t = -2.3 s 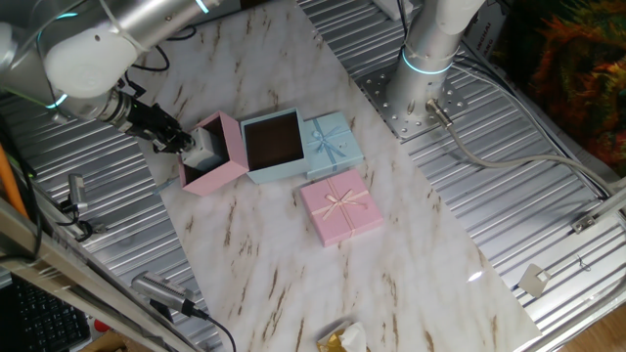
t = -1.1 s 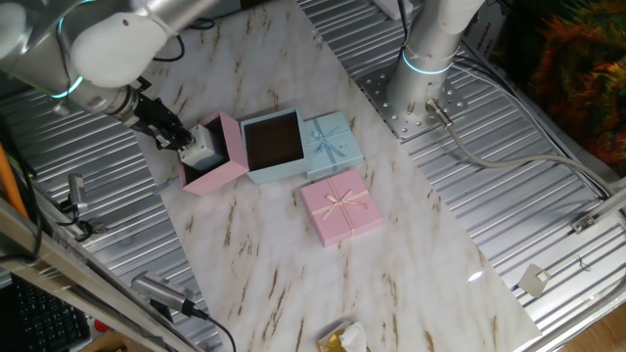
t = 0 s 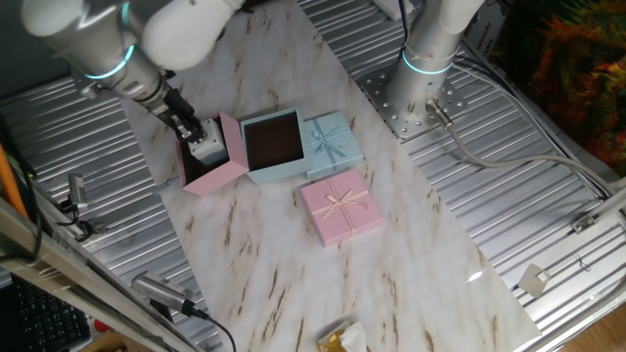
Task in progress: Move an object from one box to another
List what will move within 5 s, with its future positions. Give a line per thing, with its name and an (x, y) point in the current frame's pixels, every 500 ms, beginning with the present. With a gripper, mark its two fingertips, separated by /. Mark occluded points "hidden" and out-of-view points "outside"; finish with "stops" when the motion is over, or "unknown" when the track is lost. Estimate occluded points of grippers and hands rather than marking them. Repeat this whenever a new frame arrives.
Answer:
gripper: (204, 139)/(200, 131) (199, 142)/(195, 134) (204, 137)/(200, 129) (204, 137)/(199, 129) (204, 137)/(199, 129) (203, 137)/(198, 130) (204, 137)/(199, 129) (203, 138)/(198, 130) (201, 135)/(196, 127) (208, 129)/(203, 121) (210, 127)/(205, 119)

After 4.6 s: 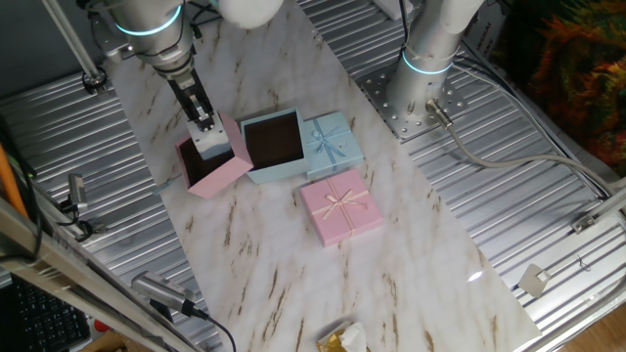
white box with green button: (209, 137) (207, 138) (204, 139) (205, 137) (211, 134) (222, 131) (237, 123) (252, 117) (260, 117) (266, 119) (271, 120)
gripper: (208, 129)/(204, 121) (209, 127)/(204, 119) (204, 131)/(199, 123) (203, 129)/(198, 121) (211, 125)/(206, 116) (222, 121)/(217, 112) (239, 112)/(234, 103) (252, 107)/(248, 98) (257, 106)/(254, 97) (264, 109)/(261, 101) (270, 113)/(267, 104)

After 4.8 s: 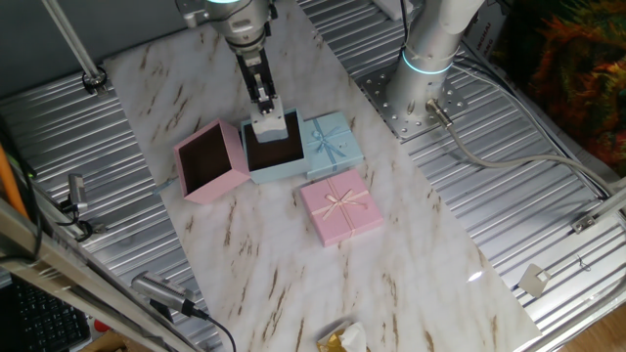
white box with green button: (269, 120) (273, 120) (277, 121) (279, 123) (280, 127) (281, 130) (281, 133) stops
gripper: (269, 113)/(266, 104) (275, 113)/(272, 104) (277, 114)/(274, 106) (279, 116)/(277, 108) (279, 121)/(277, 113) (281, 124)/(279, 115) (280, 127)/(278, 119) stops

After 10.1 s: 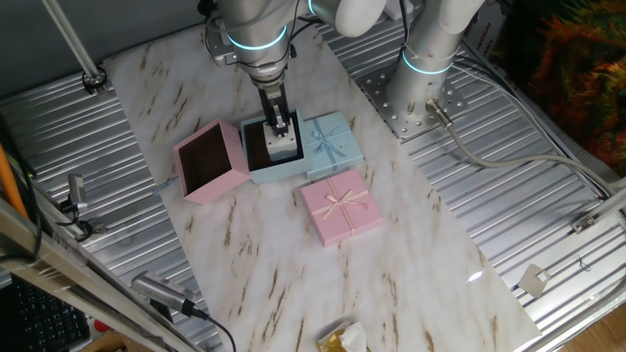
white box with green button: (281, 140) (281, 140) (281, 140) (267, 145) stops

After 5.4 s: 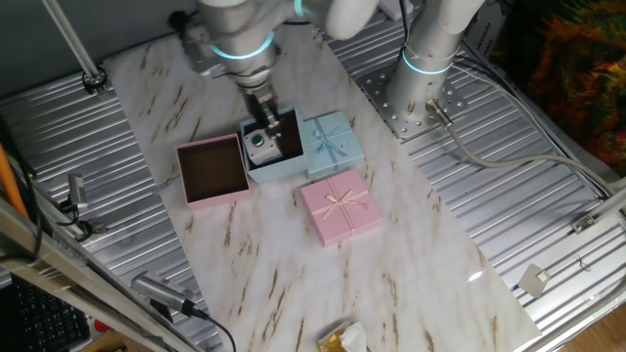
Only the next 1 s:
gripper: (273, 136)/(265, 124) (252, 141)/(245, 128) (243, 145)/(235, 132)

